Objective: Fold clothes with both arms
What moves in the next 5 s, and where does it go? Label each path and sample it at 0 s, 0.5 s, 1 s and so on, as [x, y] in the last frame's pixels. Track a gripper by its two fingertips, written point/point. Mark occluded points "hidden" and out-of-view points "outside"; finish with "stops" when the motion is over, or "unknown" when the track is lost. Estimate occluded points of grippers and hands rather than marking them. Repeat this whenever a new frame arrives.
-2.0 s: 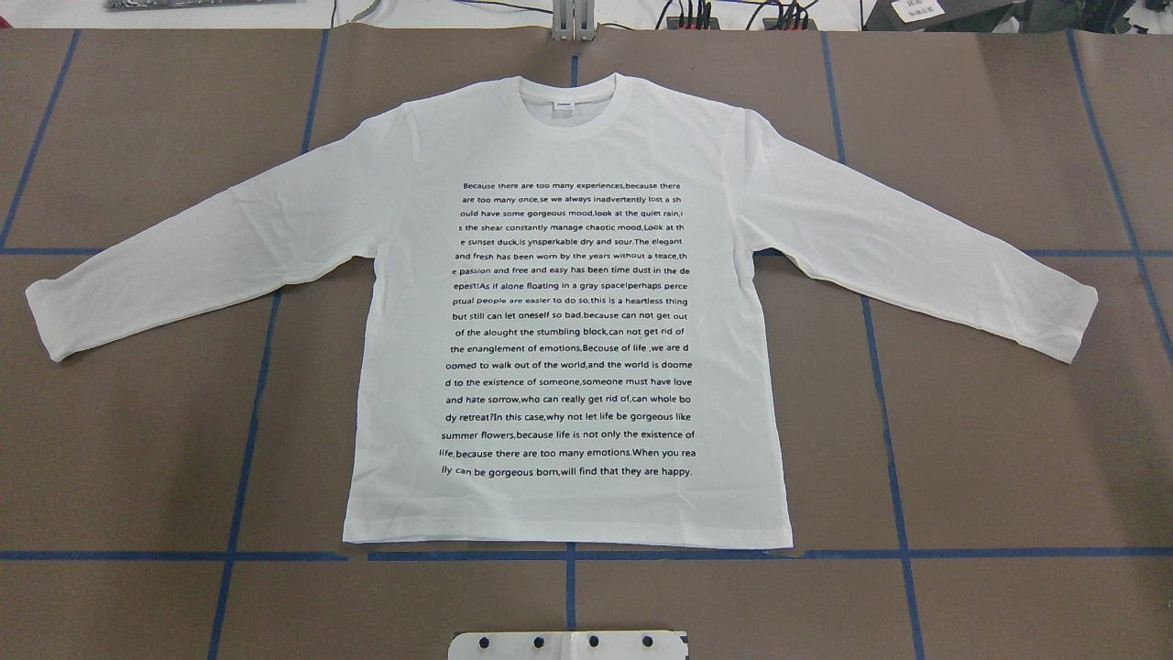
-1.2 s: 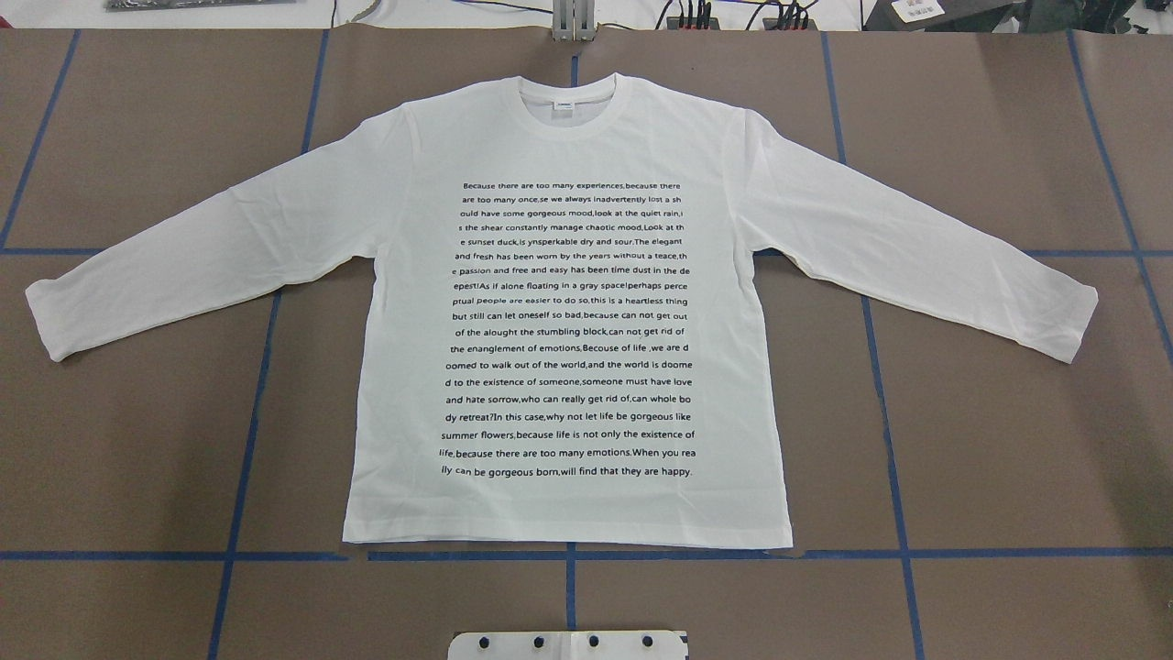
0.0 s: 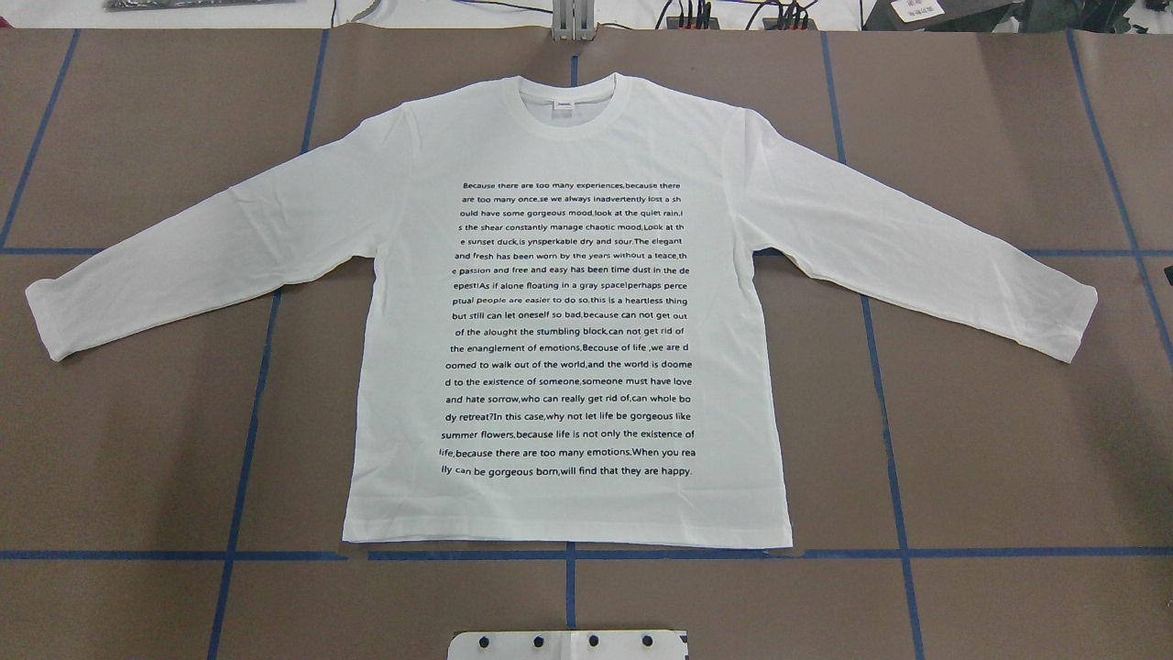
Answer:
white printed long-sleeve shirt: [566, 308] [566, 308] [566, 308] [566, 308] [566, 308] [566, 308] [566, 308] [565, 308] [554, 307] [537, 309] [526, 312]
robot's right gripper: [1145, 268]/outside [1095, 271]/[1142, 267] [1084, 292]/[1127, 289] [1072, 291]/[1111, 287] [1070, 292]/[1105, 289] [1077, 298]/[1105, 295] [1085, 290]/[1086, 290] [1061, 247]/[1062, 248] [906, 210]/[907, 211] [630, 184]/[631, 184] [427, 221]/[428, 222]

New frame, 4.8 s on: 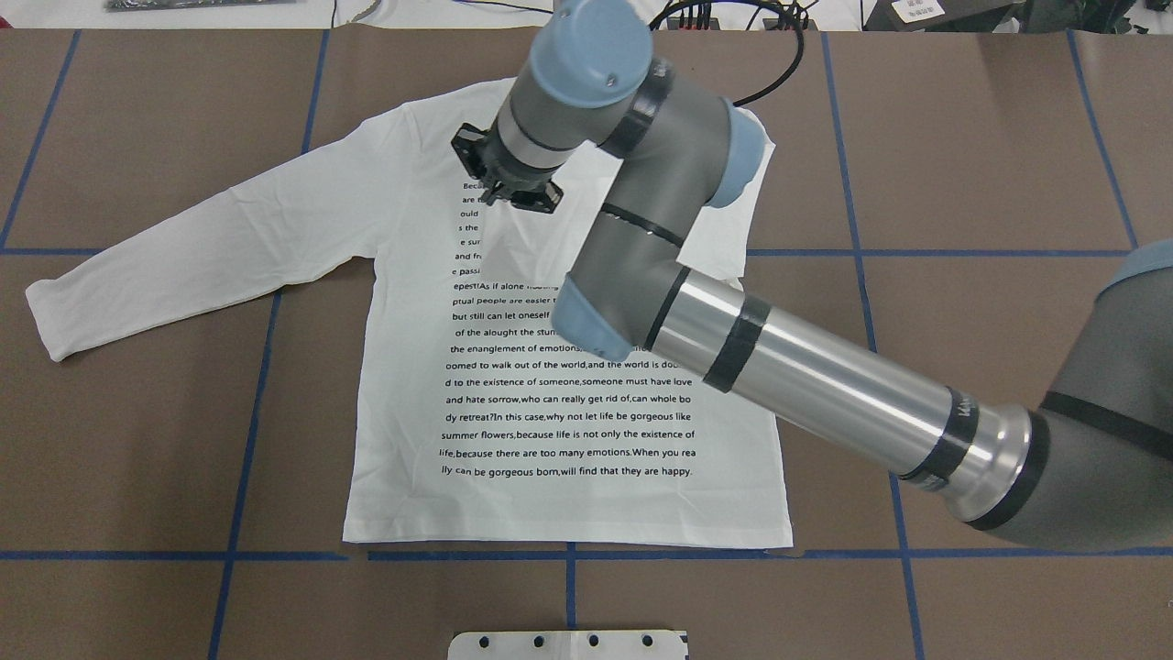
robot's left gripper: outside outside outside outside outside outside/[9, 244] [18, 264]/[56, 276] [10, 271]/[50, 281] [22, 286]/[61, 296] [33, 293]/[66, 303] [58, 292]/[59, 292]
robot's right gripper: [490, 199]/[492, 200] [404, 238]/[405, 239] [396, 244]/[398, 245] [383, 226]/[407, 241] [376, 191]/[439, 239] [546, 198]/[603, 246] [611, 195]/[667, 243] [616, 199]/[672, 247] [618, 201]/[674, 249] [620, 205]/[676, 252] [616, 213]/[672, 259]

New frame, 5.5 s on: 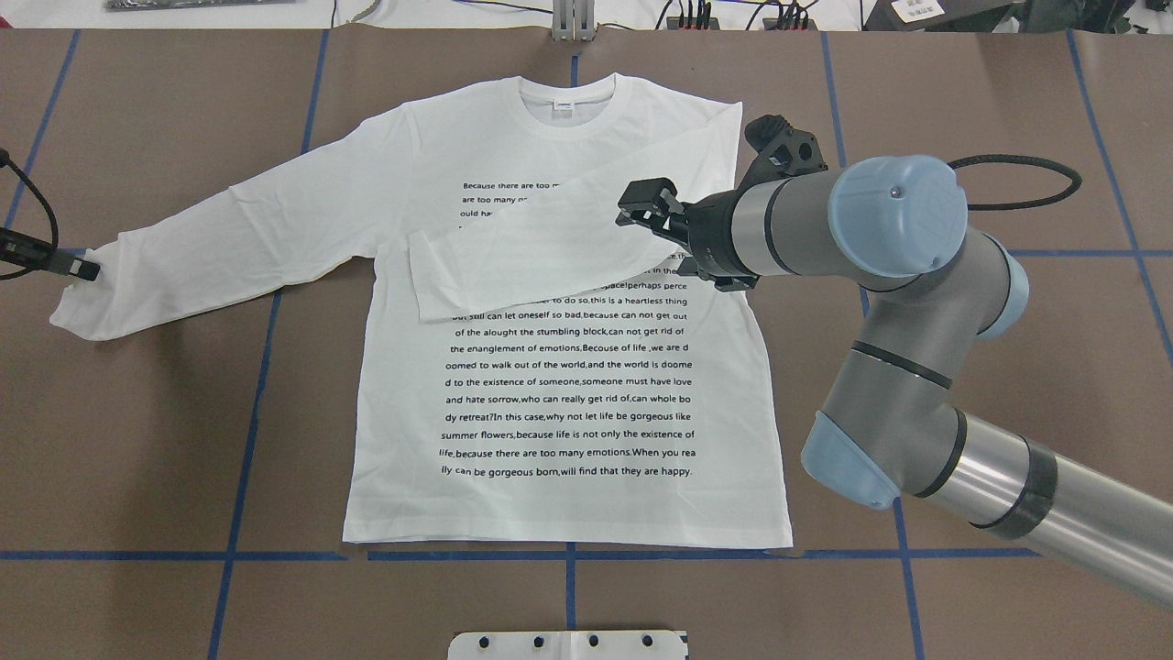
white printed long-sleeve shirt: [528, 312] [545, 313] [561, 317] stops
robot's left gripper: [101, 269]/[102, 269] [260, 211]/[261, 210] [559, 235]/[560, 234] [687, 284]/[689, 283] [697, 301]/[699, 300] [696, 300]/[739, 280] [598, 313]/[655, 294] [468, 288]/[530, 286] [443, 297]/[503, 292] [441, 313]/[500, 305] [439, 314]/[498, 306]
robot's right gripper: [627, 221]/[683, 267] [745, 247]/[803, 281] [884, 257]/[945, 280] [926, 272]/[988, 290] [929, 270]/[991, 287] [912, 273]/[973, 292] [824, 336]/[881, 362] [738, 442]/[795, 470] [735, 483]/[791, 516] [741, 502]/[794, 536] [742, 517]/[792, 549]

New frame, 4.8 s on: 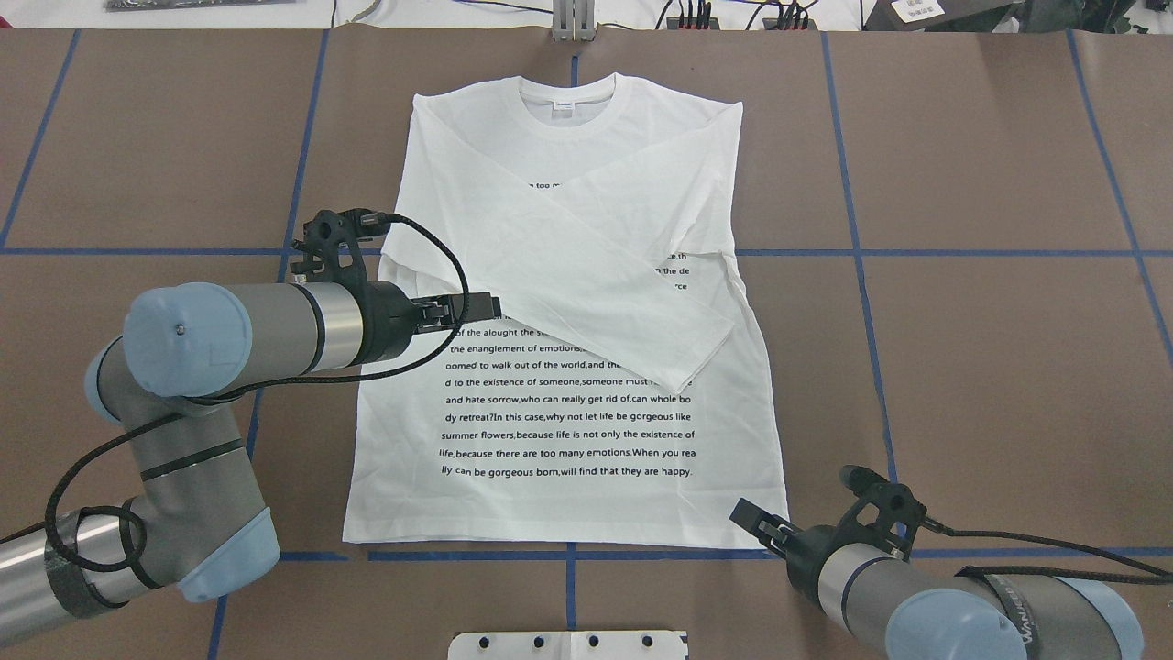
robot's left gripper: [440, 314]/[499, 305] [440, 315]/[498, 306] [441, 317]/[499, 306] [440, 317]/[499, 306] [440, 317]/[498, 305] [425, 332]/[481, 312] [370, 416]/[429, 397] [335, 491]/[393, 472] [333, 521]/[389, 503] [339, 536]/[388, 520] [344, 540]/[382, 528]
robot's right gripper: [742, 511]/[793, 543] [746, 521]/[794, 551] [754, 522]/[802, 552] [763, 528]/[796, 548] [777, 537]/[778, 538] stops

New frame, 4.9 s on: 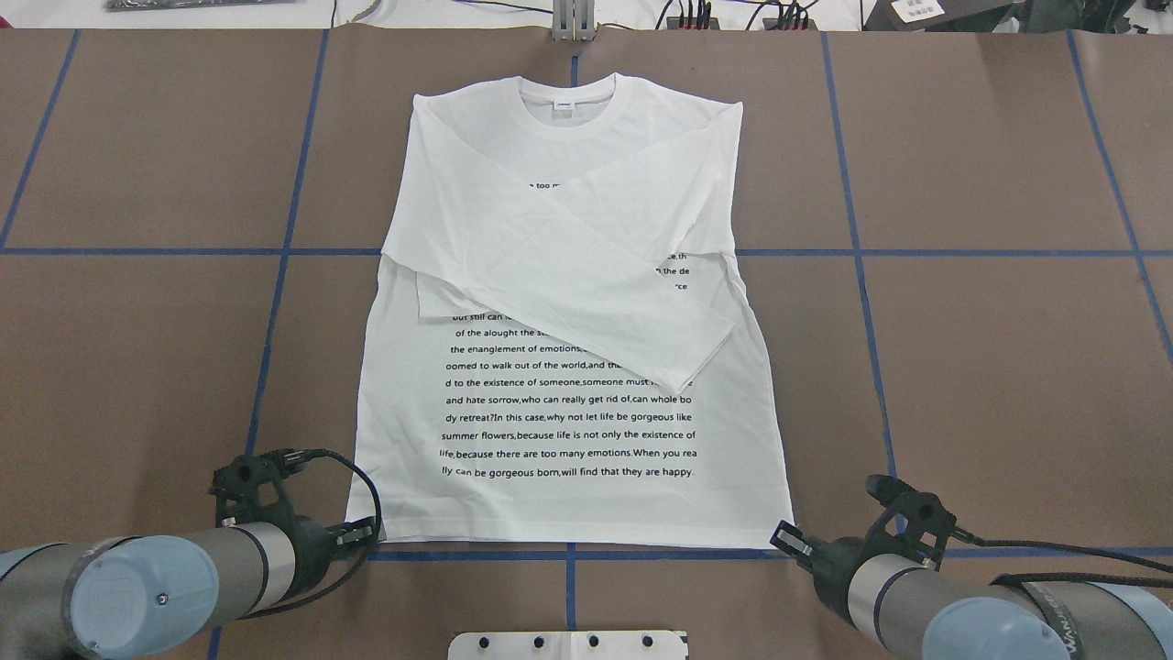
white printed long-sleeve shirt: [568, 321] [568, 321] [569, 324] [575, 356] [579, 365] [577, 324] [575, 283] [575, 254] [574, 244] [572, 235] [570, 226]
robot's left gripper: [342, 540]/[383, 527] [363, 533]/[364, 533] [367, 538]/[368, 538] [379, 592]/[380, 592] [374, 592]/[375, 591] [374, 467]/[375, 466] [375, 308]/[376, 308] [367, 202]/[368, 201] [379, 162]/[380, 162] [389, 142]/[390, 141] [389, 131]/[390, 131]
robot's right gripper: [786, 539]/[787, 540] [786, 539]/[787, 540] [785, 539]/[787, 540] [811, 570]/[812, 570] [808, 567]/[809, 568] [797, 479]/[799, 480] [784, 337]/[785, 338] [786, 242]/[787, 242] [772, 197]/[773, 198] [757, 166]/[758, 167] [753, 158]/[755, 159]

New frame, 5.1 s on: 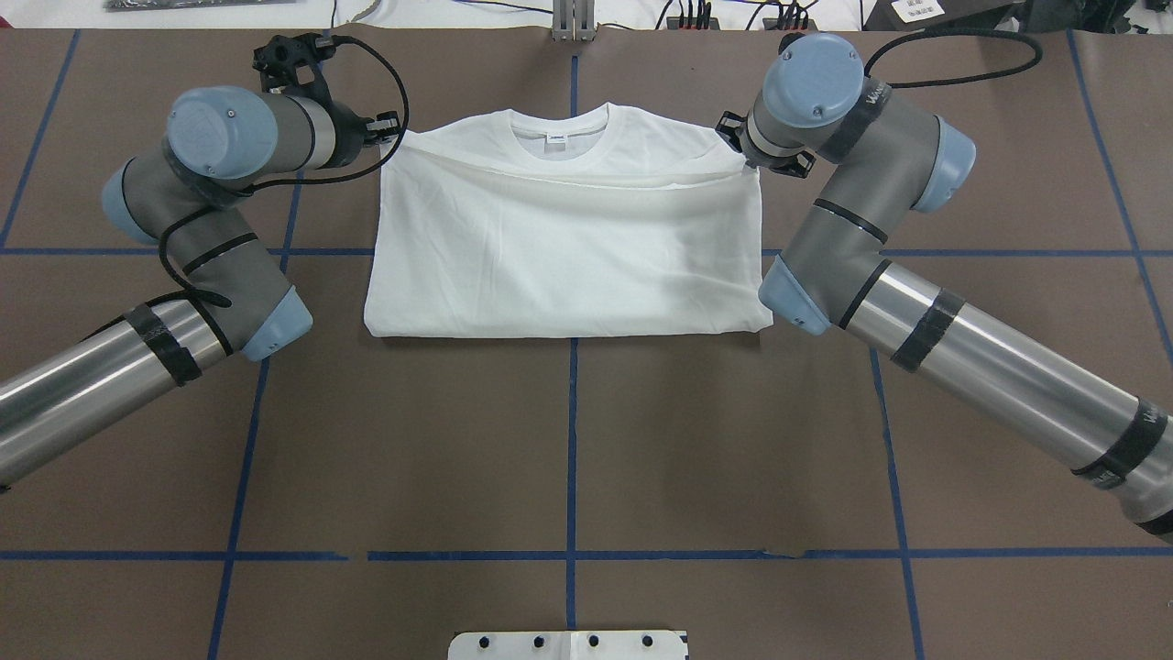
white printed long-sleeve shirt: [570, 226] [568, 224] [568, 224] [568, 224] [568, 224] [568, 224] [568, 224] [568, 224] [582, 246] [623, 308] [661, 402]
robot's left gripper: [389, 131]/[390, 131] [390, 129]/[393, 129] [383, 128]/[396, 125] [369, 121]/[389, 116] [364, 124]/[384, 120] [361, 126]/[381, 121] [362, 125]/[382, 120] [360, 126]/[381, 121] [359, 127]/[380, 122] [373, 117]/[394, 112] [393, 141]/[413, 134]
robot's right gripper: [755, 157]/[756, 158] [757, 153]/[758, 153] [739, 142]/[764, 155] [726, 196]/[760, 220] [726, 280]/[761, 311] [738, 298]/[773, 329] [747, 304]/[779, 333] [750, 311]/[767, 327] [755, 322]/[756, 323] [754, 457]/[755, 458] outside

